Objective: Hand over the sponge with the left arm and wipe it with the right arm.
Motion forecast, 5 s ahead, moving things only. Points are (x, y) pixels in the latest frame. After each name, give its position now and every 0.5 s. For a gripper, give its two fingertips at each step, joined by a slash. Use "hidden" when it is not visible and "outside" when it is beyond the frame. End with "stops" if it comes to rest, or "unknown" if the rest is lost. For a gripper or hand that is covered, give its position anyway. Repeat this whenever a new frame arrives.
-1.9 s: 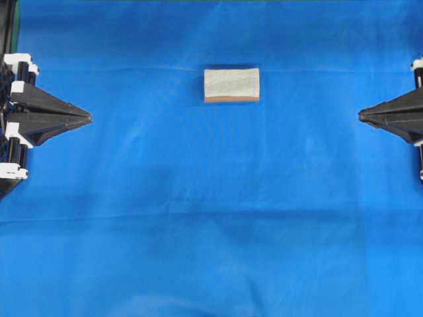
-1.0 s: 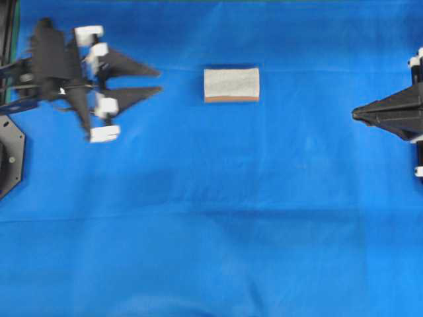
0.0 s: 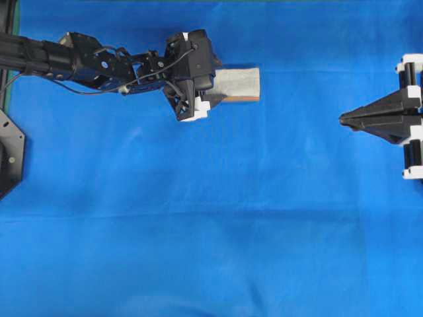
grey and orange sponge: (231, 85) (229, 84) (228, 86) (231, 105) (231, 145) (231, 145) (231, 145) (230, 145) (230, 145) (229, 143) (226, 140)
robot's left gripper: (221, 59)/(228, 100) (219, 70)/(223, 95) (217, 76)/(218, 88) (224, 104)/(224, 117) (223, 139)/(222, 153) (223, 139)/(222, 153) (223, 139)/(222, 153) (223, 139)/(222, 153) (223, 140)/(222, 152) (224, 140)/(223, 151) (212, 118)/(208, 166)
robot's right gripper: (347, 129)/(346, 112) (346, 129)/(345, 112) (346, 129)/(345, 112) (346, 129)/(345, 112) (345, 129)/(344, 112) (315, 150)/(313, 96) (275, 155)/(275, 103) (241, 163)/(242, 114) (233, 167)/(235, 121) (234, 156)/(234, 130) (235, 153)/(235, 127)

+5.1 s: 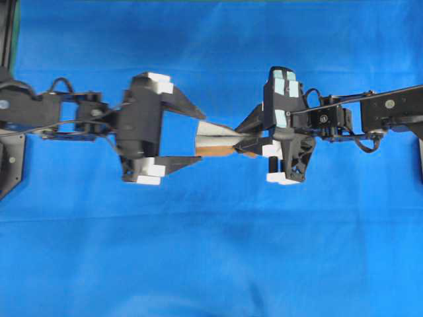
grey and orange sponge: (226, 140) (227, 139) (229, 152) (230, 138) (231, 124) (233, 111) (234, 176) (236, 166) (242, 109) (235, 141) (235, 181)
robot's left gripper: (206, 117)/(202, 165) (193, 114)/(189, 164) stops
robot's right gripper: (236, 153)/(236, 127) (236, 154)/(237, 129) (238, 167)/(238, 144) (238, 150)/(240, 129) (242, 103)/(246, 83) (242, 136)/(244, 115) (245, 198)/(243, 176) (244, 173)/(244, 151) (247, 111)/(251, 91) (243, 146)/(243, 125) (247, 206)/(244, 184)

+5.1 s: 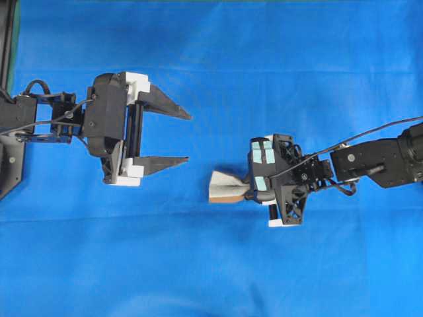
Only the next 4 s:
grey and orange sponge: (235, 188) (236, 163) (236, 133) stops
robot's left gripper: (191, 115)/(187, 165) (191, 117)/(187, 166) (191, 117)/(187, 167) (191, 118)/(187, 167) (191, 118)/(187, 167) (191, 118)/(187, 167) (191, 118)/(187, 167) (189, 117)/(185, 167) (140, 106)/(135, 159)
robot's right gripper: (247, 206)/(244, 184) (245, 160)/(246, 139) (243, 138)/(245, 118) (241, 145)/(243, 124) (241, 161)/(243, 121) (245, 153)/(247, 109) (261, 137)/(265, 88) (264, 136)/(267, 87) (323, 130)/(326, 75)

